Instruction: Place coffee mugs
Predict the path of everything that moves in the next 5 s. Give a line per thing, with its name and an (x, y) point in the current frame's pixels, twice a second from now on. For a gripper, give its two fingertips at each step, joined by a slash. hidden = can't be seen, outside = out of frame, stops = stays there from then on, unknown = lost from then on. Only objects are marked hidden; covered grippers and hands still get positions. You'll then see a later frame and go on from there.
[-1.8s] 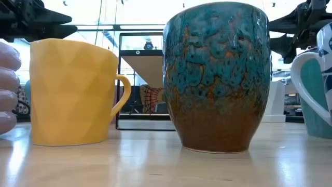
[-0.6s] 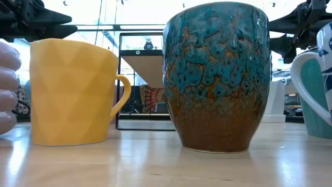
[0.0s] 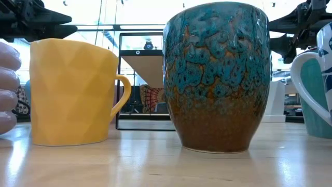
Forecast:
robot's left gripper: (77, 28)/(71, 19) (76, 23)/(71, 13) (76, 19)/(69, 9) (73, 14)/(65, 4) (75, 16)/(69, 8) (75, 13)/(69, 4) (76, 13)/(69, 4) (82, 20)/(78, 13) (82, 21)/(78, 13) (83, 22)/(80, 14) (84, 29)/(82, 22)
robot's right gripper: (257, 24)/(255, 37) (256, 25)/(255, 37) (257, 16)/(256, 31) (256, 12)/(256, 26) (255, 15)/(256, 26) (248, 13)/(250, 21) (244, 11)/(247, 19) (240, 21)/(243, 27) (245, 44)/(251, 48) (245, 58)/(250, 61) (248, 54)/(252, 56)

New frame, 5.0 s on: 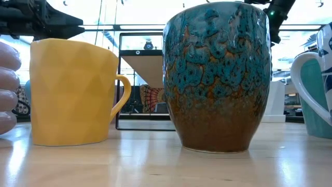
robot's right gripper: (248, 54)/(252, 56) (253, 68)/(254, 69) (251, 87)/(249, 87) (247, 95)/(245, 95) (247, 96)/(246, 96) (247, 96)/(247, 96) (247, 96)/(247, 96) (247, 96)/(247, 96) (246, 96)/(246, 96) (244, 94)/(244, 94) (242, 85)/(241, 85)

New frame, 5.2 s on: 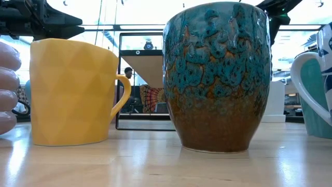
robot's right gripper: (242, 82)/(242, 82) (244, 69)/(244, 69) (240, 53)/(240, 53) (237, 44)/(237, 45) (212, 45)/(212, 46) (199, 61)/(199, 61) (202, 62)/(202, 62) stops

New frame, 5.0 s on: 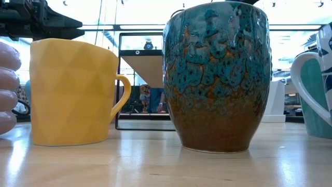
robot's left gripper: (84, 31)/(82, 24) (84, 31)/(82, 24) (84, 31)/(82, 24) (84, 29)/(81, 20) (81, 27)/(78, 18) (74, 52)/(72, 44) (80, 54)/(80, 48) (72, 53)/(72, 45) (71, 46)/(70, 37) (55, 63)/(54, 56) (50, 63)/(50, 55)
robot's right gripper: (203, 63)/(204, 64) (202, 54)/(203, 55) (209, 35)/(211, 37) (219, 12)/(221, 17) (220, 10)/(222, 15) (217, 10)/(218, 15) (212, 16)/(214, 18) (217, 3)/(217, 9) outside/(218, 6) outside/(217, 4) outside

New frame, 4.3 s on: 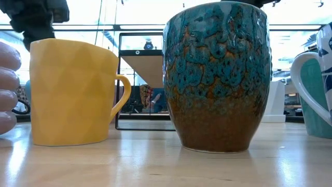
robot's left gripper: (61, 61)/(60, 55) (46, 63)/(46, 55) (57, 69)/(58, 64) (70, 75)/(71, 73) (99, 53)/(101, 50) (100, 63)/(103, 60) (99, 72)/(102, 71) (100, 75)/(102, 73) (91, 77)/(94, 76) (87, 88)/(89, 87) (88, 93)/(88, 92)
robot's right gripper: outside/(217, 5) outside/(215, 2) outside/(212, 1) outside/(211, 3) outside/(211, 2) outside/(211, 2) outside/(211, 2) outside/(211, 2) outside outside outside

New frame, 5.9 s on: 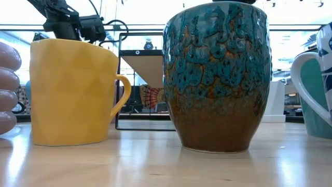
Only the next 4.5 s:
mauve ceramic mug: (109, 104) (109, 104) (109, 104) (109, 104) (109, 104) (109, 102) (116, 79) (132, 51) (146, 51) (152, 52)
robot's left gripper: (94, 92)/(90, 93) (92, 92)/(88, 92) (90, 96)/(87, 96) (89, 105)/(86, 105) (91, 104)/(90, 104) (90, 102)/(90, 102) (100, 76)/(100, 76) (120, 53)/(120, 53) (134, 54)/(134, 54) (140, 56)/(140, 55)

